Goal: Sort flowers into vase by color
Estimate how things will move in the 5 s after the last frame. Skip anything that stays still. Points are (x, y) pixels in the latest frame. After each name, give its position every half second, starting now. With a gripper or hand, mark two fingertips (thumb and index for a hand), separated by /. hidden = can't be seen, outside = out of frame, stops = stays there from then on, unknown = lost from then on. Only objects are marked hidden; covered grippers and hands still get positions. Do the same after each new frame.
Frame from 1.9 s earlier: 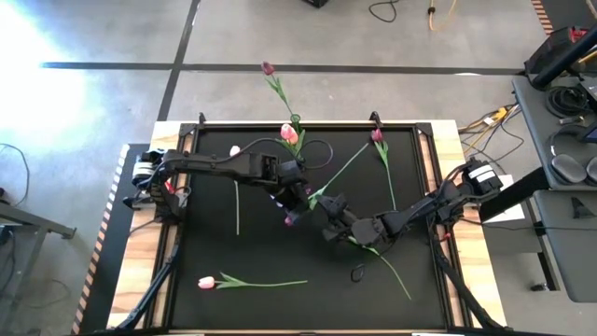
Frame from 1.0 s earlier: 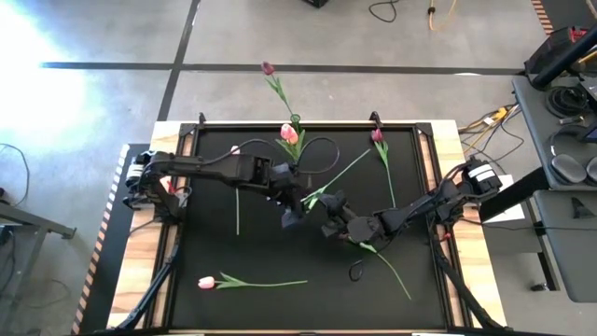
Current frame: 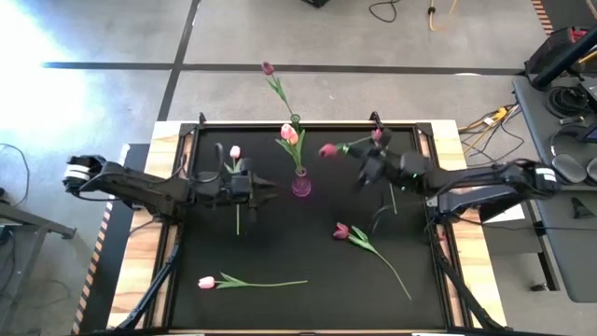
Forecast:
dark red tulip: (351, 145) (352, 98) (321, 80) (305, 76) (301, 82) (296, 95) (291, 96) (286, 97) stops
left gripper: (279, 195)/(279, 185) (260, 176)/(259, 166) (264, 168)/(262, 159) (269, 170)/(267, 161) (270, 171)/(268, 161) (271, 171)/(269, 161) (271, 171)/(269, 161) (271, 171)/(269, 161) (271, 171)/(269, 161) (272, 172)/(269, 164) (259, 183)/(260, 176)
right gripper: (347, 151)/(349, 147) (353, 104)/(354, 100) (320, 88)/(322, 84) (304, 84)/(306, 80) (301, 89)/(303, 85) (297, 99)/(298, 95) (303, 103)/(306, 96) (309, 106)/(314, 97) (337, 111)/(342, 104) (368, 130)/(372, 125) (373, 142)/(377, 138)
hand on the right: outside outside (348, 331)/(350, 319) (327, 325)/(329, 314) (322, 320)/(324, 310) (316, 316)/(318, 307) (338, 323)/(340, 314) (359, 329)/(362, 321) outside outside outside

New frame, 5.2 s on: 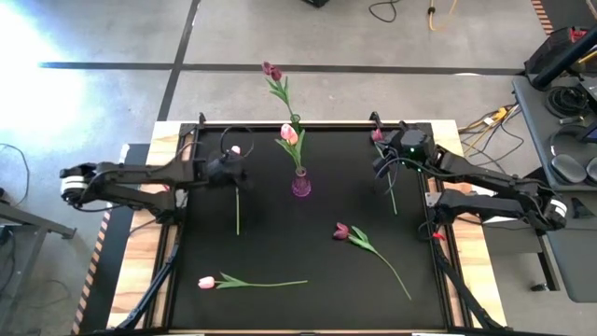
light pink tulip: (236, 181) (236, 181) (236, 181) (233, 178) (227, 162) (238, 151) (259, 146) (285, 139) (300, 136) (298, 141) (296, 151)
left gripper: (250, 189)/(254, 183) (239, 181)/(249, 177) (231, 174)/(243, 172) (231, 169)/(235, 169) (232, 153)/(236, 153) (240, 141)/(239, 138) (260, 139)/(258, 136) (287, 131)/(285, 127) (303, 126)/(301, 123) (301, 132)/(299, 129) (295, 144)/(293, 141)

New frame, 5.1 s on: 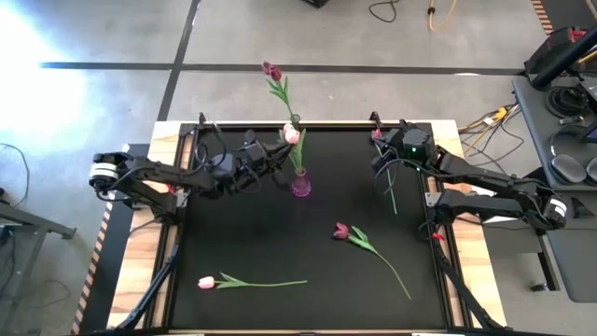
light pink tulip: (296, 153) (296, 159) (298, 159) (300, 160) (304, 160) stops
dark red tulip: (385, 163) (385, 163) (385, 163) (385, 163) (385, 163) (385, 163) (385, 163) (385, 163) (385, 164) (384, 160) (373, 149)
left gripper: (294, 147)/(292, 144) (298, 151)/(296, 148) (301, 151)/(299, 148) (304, 160)/(296, 152) (293, 168)/(289, 157) (274, 176)/(274, 166) (257, 176)/(259, 171) stops
right gripper: (371, 140)/(375, 137) (371, 140)/(375, 137) (371, 140)/(375, 137) (371, 140)/(375, 137) (371, 140)/(375, 137) (372, 144)/(378, 141) (372, 154)/(384, 149) (375, 157)/(389, 152) (380, 153)/(384, 152) (377, 148)/(381, 147) (365, 133)/(368, 131)

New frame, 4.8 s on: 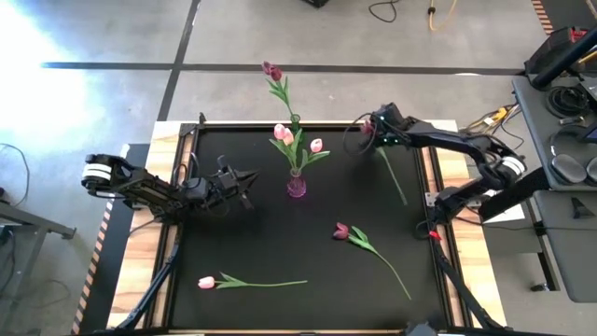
dark red tulip: (383, 157) (360, 136) (346, 120) (332, 109) (309, 94) (306, 86) (303, 87) (303, 85) (301, 92) (298, 99) (294, 99)
right gripper: (376, 146)/(380, 144) (353, 121)/(356, 119) (342, 109)/(345, 106) (334, 97)/(336, 93) (312, 82)/(314, 78) (306, 74)/(309, 71) (303, 77)/(306, 73) (302, 73)/(304, 70) (299, 79)/(302, 75) (296, 87)/(301, 81) (292, 93)/(299, 82)
hand on the right: outside outside outside outside (334, 334)/(339, 328) (327, 325)/(330, 310) (324, 320)/(326, 306) (324, 310)/(325, 295) (322, 304)/(322, 289) (322, 298)/(323, 285) (324, 296)/(327, 283)

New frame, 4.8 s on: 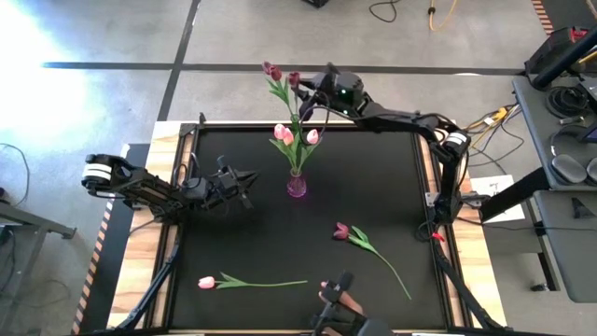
left gripper: (257, 176)/(259, 172) (257, 176)/(259, 172) (257, 176)/(259, 172) (258, 176)/(260, 172) (259, 178)/(262, 174) (263, 188)/(267, 183) (258, 215)/(262, 207) (245, 251)/(249, 240) (230, 287)/(232, 272) (227, 290)/(229, 276) (226, 289)/(227, 286)
right gripper: (293, 90)/(299, 80) (291, 97)/(298, 84) (299, 91)/(307, 77) (315, 96)/(322, 85) (336, 104)/(343, 100) (354, 122)/(361, 117) (363, 139)/(368, 135) (364, 147)/(368, 143) stops
hand on the right: (322, 296)/(324, 284) (328, 295)/(331, 281) (343, 304)/(347, 287) (366, 317)/(368, 302) (384, 329)/(389, 315) outside outside outside outside outside outside

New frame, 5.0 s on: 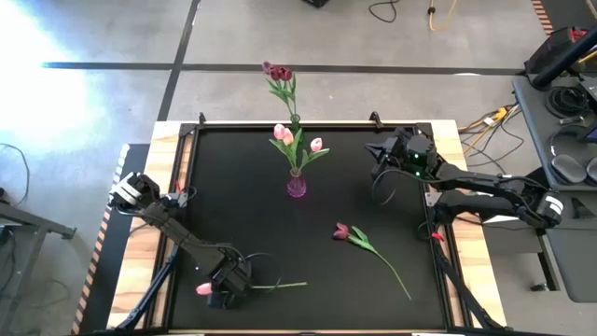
light pink tulip: (243, 287) (244, 286) (245, 285) (245, 285) (243, 284) (260, 263) (277, 243) (287, 233) stops
left gripper: (226, 289)/(227, 286) (227, 290)/(228, 282) (229, 290)/(229, 278) (229, 290)/(229, 278) (225, 287)/(226, 283) (243, 267)/(243, 264) (261, 248)/(260, 245) (271, 242)/(271, 236) (266, 240)/(267, 228) (263, 233)/(267, 219) (261, 225)/(269, 212)
right gripper: (364, 147)/(368, 143) (364, 145)/(368, 141) (365, 143)/(368, 140) (365, 143)/(368, 140) (365, 143)/(368, 140) (362, 159)/(365, 156) (360, 175)/(361, 171) (342, 191)/(343, 189) (320, 213)/(319, 203) (299, 224)/(297, 209) (285, 228)/(282, 209)

